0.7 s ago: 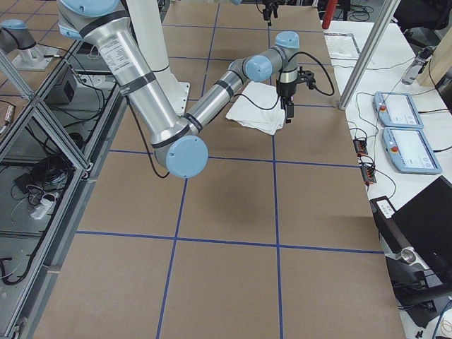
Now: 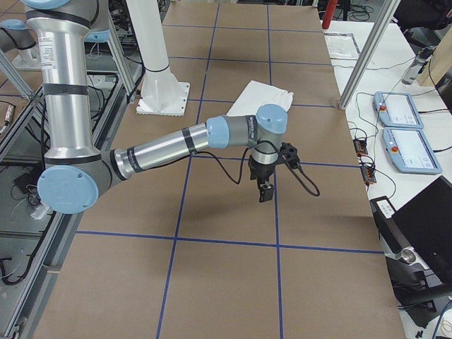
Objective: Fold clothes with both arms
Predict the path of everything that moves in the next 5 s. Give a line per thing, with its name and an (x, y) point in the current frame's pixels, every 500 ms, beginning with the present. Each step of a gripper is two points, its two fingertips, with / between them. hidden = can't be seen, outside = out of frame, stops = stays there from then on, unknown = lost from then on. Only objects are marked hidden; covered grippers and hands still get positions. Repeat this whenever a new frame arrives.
robot's right gripper: (255, 178)/(264, 198) (225, 208)/(230, 231) (215, 214)/(217, 239) (216, 212)/(217, 237) (218, 214)/(219, 240) stops

